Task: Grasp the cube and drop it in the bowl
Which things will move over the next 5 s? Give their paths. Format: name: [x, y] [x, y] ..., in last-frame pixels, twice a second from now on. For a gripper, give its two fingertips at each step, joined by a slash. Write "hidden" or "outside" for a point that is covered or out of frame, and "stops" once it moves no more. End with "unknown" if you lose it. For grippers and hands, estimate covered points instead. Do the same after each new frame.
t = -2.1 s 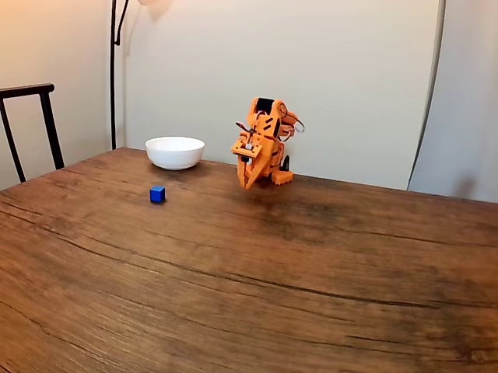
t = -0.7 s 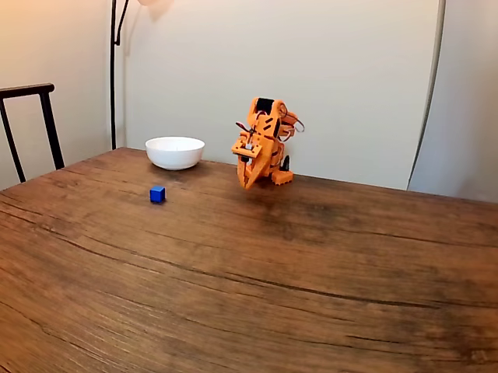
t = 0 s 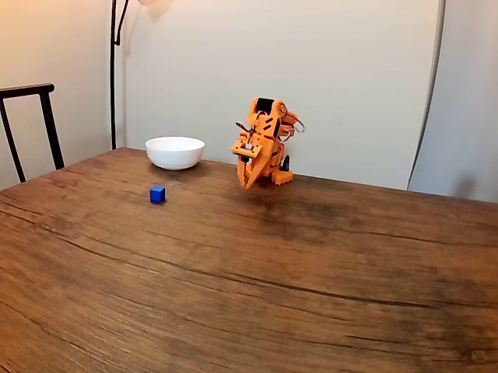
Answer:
gripper: [244, 182]/[244, 182] [244, 182]/[244, 182] [244, 182]/[244, 182] [244, 182]/[244, 182] [248, 182]/[248, 182] [238, 140]/[238, 140] [224, 114]/[224, 114] [200, 111]/[200, 111] [175, 109]/[175, 109] [158, 125]/[159, 126] [146, 152]/[152, 154]

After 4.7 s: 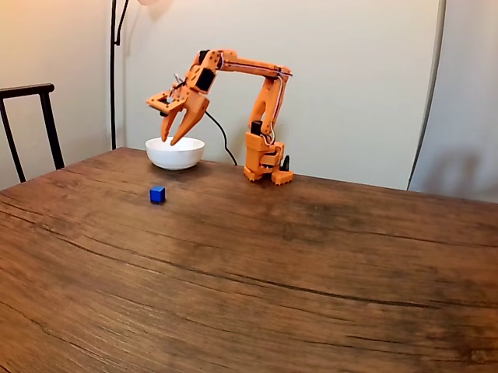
blue cube: [157, 194] [157, 194] [157, 194] [157, 194] [157, 194] [159, 194] [163, 195] [166, 193] [166, 173] [175, 144] [191, 129]
gripper: [150, 134]/[152, 135] [149, 161]/[159, 163] [152, 174]/[164, 174] [149, 191]/[163, 188] [150, 194]/[161, 191] [153, 204]/[164, 199] [153, 206]/[160, 202] [151, 204]/[155, 203] [146, 176]/[151, 176] [154, 140]/[159, 141] [184, 125]/[188, 128]

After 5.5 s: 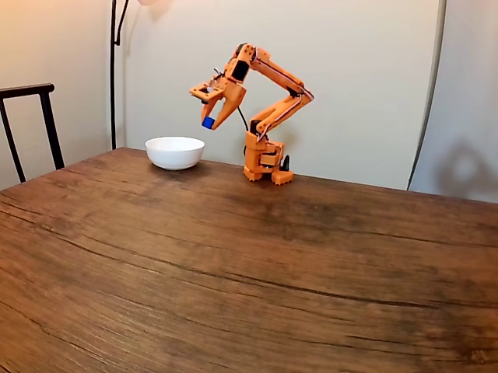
blue cube: [208, 123] [192, 133] [175, 143] hidden hidden hidden hidden hidden hidden hidden hidden
gripper: [193, 118]/[197, 121] [171, 105]/[177, 109] [153, 126]/[159, 129] [155, 131]/[170, 137] [158, 104]/[160, 105] [193, 97]/[193, 97] [232, 115]/[232, 115] [246, 129]/[246, 129] [255, 149]/[255, 149] [258, 155]/[258, 155] [257, 175]/[257, 175]

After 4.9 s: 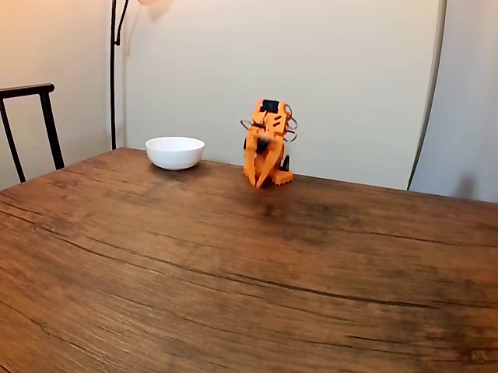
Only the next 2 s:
gripper: [257, 170]/[257, 170] [248, 182]/[248, 182] [243, 182]/[243, 182] stops

